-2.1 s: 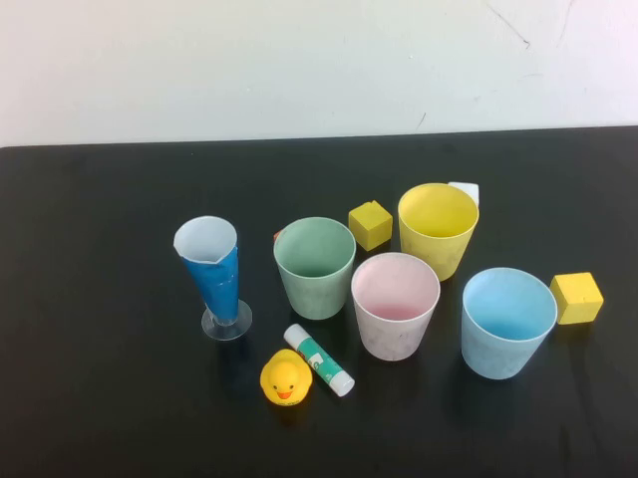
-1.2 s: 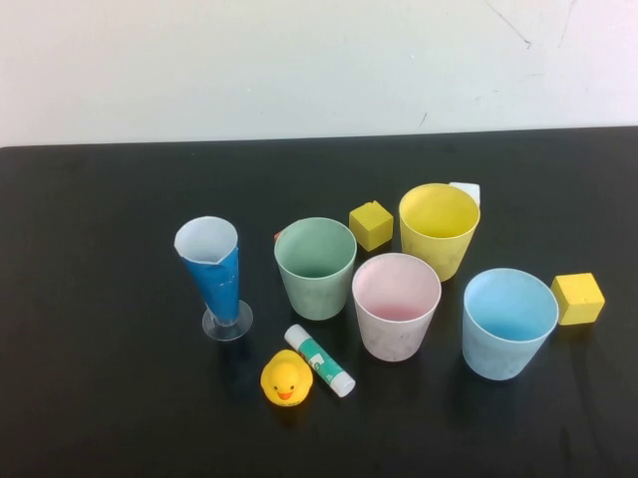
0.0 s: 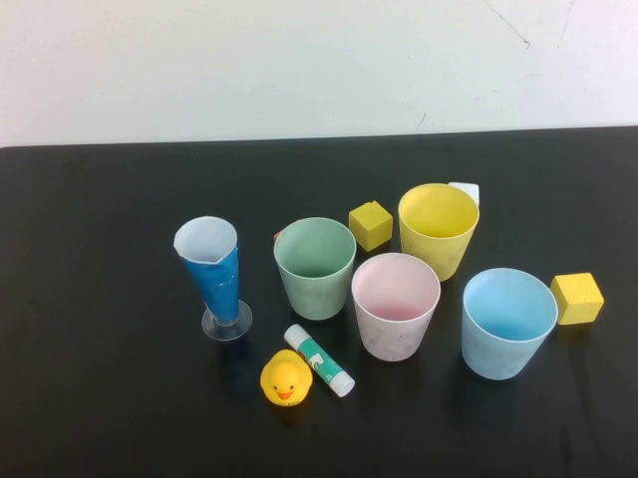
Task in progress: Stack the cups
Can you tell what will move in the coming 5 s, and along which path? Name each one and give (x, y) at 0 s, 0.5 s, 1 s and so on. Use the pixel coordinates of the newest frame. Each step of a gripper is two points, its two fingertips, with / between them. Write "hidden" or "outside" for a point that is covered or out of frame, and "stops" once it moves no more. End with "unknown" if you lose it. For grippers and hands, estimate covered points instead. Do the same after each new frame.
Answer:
green cup: (315, 267) (315, 267) (315, 267) (315, 267) (316, 268) (323, 254) (338, 185) (366, 225) (393, 265) (400, 296) (395, 294)
robot's left gripper: outside (7, 447)/(7, 447) (98, 274)/(98, 274) (271, 199)/(285, 206) (297, 239)/(343, 257) (322, 270)/(325, 271) (345, 176)/(347, 176) (390, 226)/(391, 227) (386, 237)/(398, 243) (370, 198)/(377, 203) (266, 214)/(266, 214)

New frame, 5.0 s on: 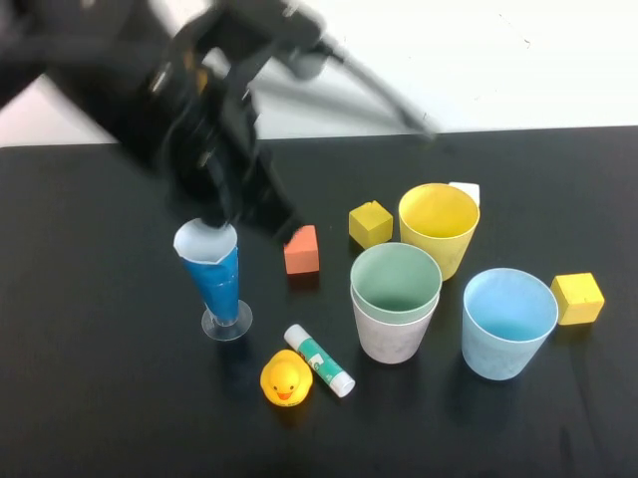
yellow cup: (437, 231) (437, 231) (437, 231) (439, 220) (444, 193) (497, 192) (536, 201) (545, 206) (555, 211) (505, 227) (416, 249)
light blue cup: (506, 322) (506, 322) (506, 322) (506, 322) (506, 322) (506, 322) (514, 303) (527, 273) (540, 242) (494, 243) (410, 265)
robot's left gripper: (266, 214)/(266, 214) (168, 339)/(168, 340) (94, 429)/(94, 430) (79, 437)/(79, 437) (72, 436)/(72, 437) (74, 432)/(74, 433) (97, 403)/(97, 404) (99, 428)/(100, 428) (101, 425)/(101, 425) (106, 429)/(106, 429) (99, 443)/(99, 443)
robot's right gripper: outside outside (520, 214)/(532, 196) (452, 191)/(473, 166) (451, 212)/(454, 210) (501, 76)/(502, 74) (524, 242)/(526, 240) (503, 293)/(520, 269) (507, 285)/(511, 280) (478, 224)/(481, 217) (397, 231)/(403, 219)

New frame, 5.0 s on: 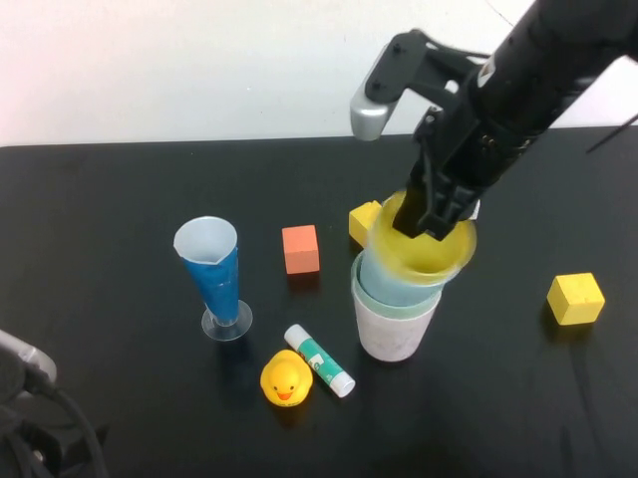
yellow cup: (416, 249) (400, 267) stops
light blue cup: (410, 265) (397, 281) stops
robot's left gripper: (99, 443)/(99, 443) (77, 461)/(77, 461) (18, 466)/(18, 466) outside outside outside outside outside outside outside (14, 465)/(14, 465)
robot's right gripper: (397, 231)/(403, 219) (409, 223)/(419, 206) (530, 234)/(535, 224) outside outside outside outside outside stops

